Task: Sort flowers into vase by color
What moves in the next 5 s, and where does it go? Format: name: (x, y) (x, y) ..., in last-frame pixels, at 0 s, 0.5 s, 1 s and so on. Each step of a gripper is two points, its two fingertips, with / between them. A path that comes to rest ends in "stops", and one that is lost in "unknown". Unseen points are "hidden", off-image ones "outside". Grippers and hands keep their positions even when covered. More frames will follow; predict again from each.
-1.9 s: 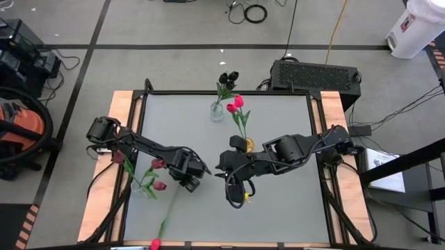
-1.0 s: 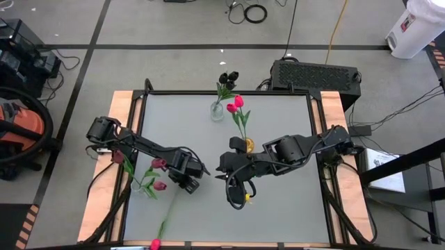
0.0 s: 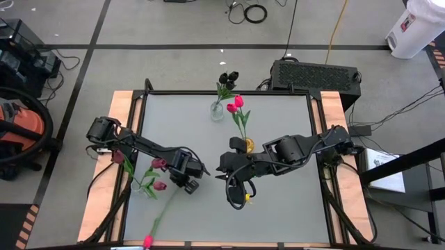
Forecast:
red tulip: (161, 217) (166, 216) (175, 212) (188, 203) (197, 194) (204, 185) (207, 186) (208, 186) (210, 183) (214, 178) (217, 178)
robot's left gripper: (181, 186)/(181, 186) (184, 190)/(184, 190) (193, 186)/(193, 186) (207, 177)/(207, 177) (218, 167)/(218, 167) (224, 155)/(224, 155) (227, 156)/(227, 156) (225, 161)/(225, 161) (227, 158)/(227, 158) (230, 153)/(230, 153) (231, 151)/(231, 151)
robot's right gripper: (216, 177)/(217, 171) (216, 177)/(217, 171) (218, 176)/(218, 170) (220, 176)/(220, 170) (231, 171)/(231, 165) (258, 156)/(258, 150) (244, 150)/(244, 144) (239, 147)/(240, 141) (237, 144)/(240, 136) (234, 145)/(237, 134) (236, 147)/(238, 137)

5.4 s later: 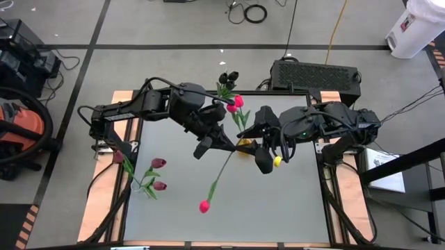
red tulip: (218, 178) (219, 176) (221, 172) (223, 167) (225, 143) (221, 106) (218, 63) (219, 22) (206, 8) (190, 12) (186, 19)
robot's left gripper: (233, 150)/(233, 150) (234, 150)/(234, 150) (234, 150)/(234, 150) (234, 149)/(232, 153) (227, 133)/(225, 139) (196, 80)/(195, 88) (161, 47)/(162, 55) (153, 34)/(154, 42) (156, 24)/(155, 31) (166, 29)/(162, 37) (176, 30)/(168, 43)
robot's right gripper: (236, 148)/(238, 138) (235, 144)/(236, 140) (236, 142)/(236, 142) (238, 142)/(238, 142) (256, 128)/(256, 128) (277, 81)/(277, 81) (283, 56)/(283, 56) (305, 23)/(305, 23) (296, 22)/(296, 21) (286, 28)/(286, 28) (281, 33)/(281, 33)

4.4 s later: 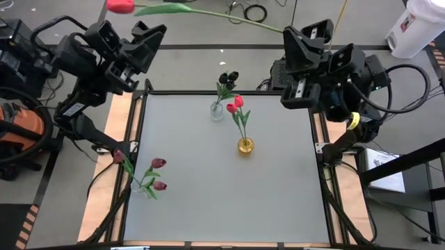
red tulip: (191, 11) (187, 18) (180, 23) (171, 27) (171, 26) (171, 24) (174, 30) (176, 48) (185, 80) (197, 112) (207, 131)
robot's left gripper: (163, 26)/(159, 33) (175, 32)/(168, 44) (170, 20)/(163, 34) (160, 10)/(153, 24) (159, 12)/(156, 18) (157, 15)/(157, 16) (153, 16)/(153, 16) (171, 40)/(171, 40) (194, 83)/(194, 83) (201, 110)/(201, 111) (212, 132)/(212, 132)
robot's right gripper: (287, 28)/(287, 28) (283, 32)/(283, 32) (268, 39)/(268, 39) (262, 42)/(262, 42) (261, 43)/(261, 43) (258, 45)/(258, 45) (248, 57)/(251, 46) (258, 71)/(264, 53) (253, 102)/(258, 87) (236, 127)/(239, 111) (231, 143)/(234, 127)

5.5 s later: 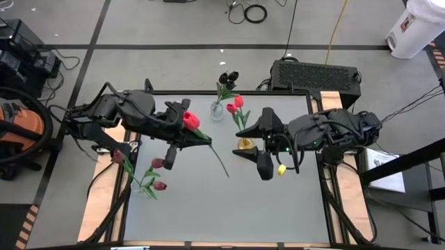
red tulip: (204, 138) (206, 136) (207, 135) (207, 135) (207, 135) (208, 137) (212, 135) (235, 115) (276, 118) (296, 114) (299, 113)
robot's left gripper: (210, 141)/(210, 141) (212, 137)/(212, 137) (212, 137)/(212, 138) (212, 139)/(212, 139) (212, 139)/(212, 139) (212, 139)/(212, 139) (210, 139)/(209, 144) (202, 129)/(202, 139) (172, 100)/(174, 108) (144, 90)/(147, 97) (149, 93)/(152, 100)
robot's right gripper: (233, 152)/(236, 136) (232, 153)/(235, 138) (212, 156)/(216, 140) (208, 148)/(213, 133) (210, 143)/(211, 139) (210, 143)/(210, 143) (214, 139)/(214, 139) (238, 121)/(238, 121) (276, 123)/(276, 122) (300, 116)/(300, 115) (303, 117)/(303, 117)

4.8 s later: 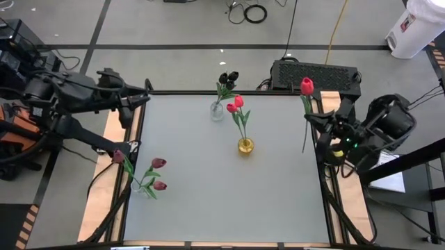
red tulip: (306, 111) (289, 115) (273, 118) (256, 111) (248, 109) (244, 114) stops
robot's left gripper: (146, 91)/(149, 98) (150, 92)/(154, 99) (150, 85)/(154, 92) stops
robot's right gripper: (306, 114)/(306, 114) (294, 128)/(294, 128) (274, 123)/(274, 123) (255, 112)/(255, 112) (247, 111)/(247, 111) (243, 115)/(243, 115) stops

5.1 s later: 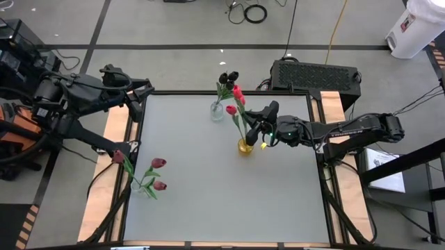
robot's left gripper: (150, 82)/(155, 89) (150, 82)/(155, 89) (149, 82)/(154, 89) (124, 77)/(128, 84) (94, 74)/(98, 79) (100, 90)/(104, 93) (118, 101)/(122, 104) (126, 105)/(130, 107) (141, 113)/(145, 114) (147, 119)/(151, 120) (151, 123)/(155, 123)
robot's right gripper: (241, 114)/(243, 112) (240, 115)/(243, 111) (241, 119)/(244, 113) (276, 103)/(279, 97) (298, 110)/(299, 104) (293, 122)/(294, 116) (290, 123)/(291, 118) (285, 129)/(286, 125) (282, 132)/(282, 128) stops

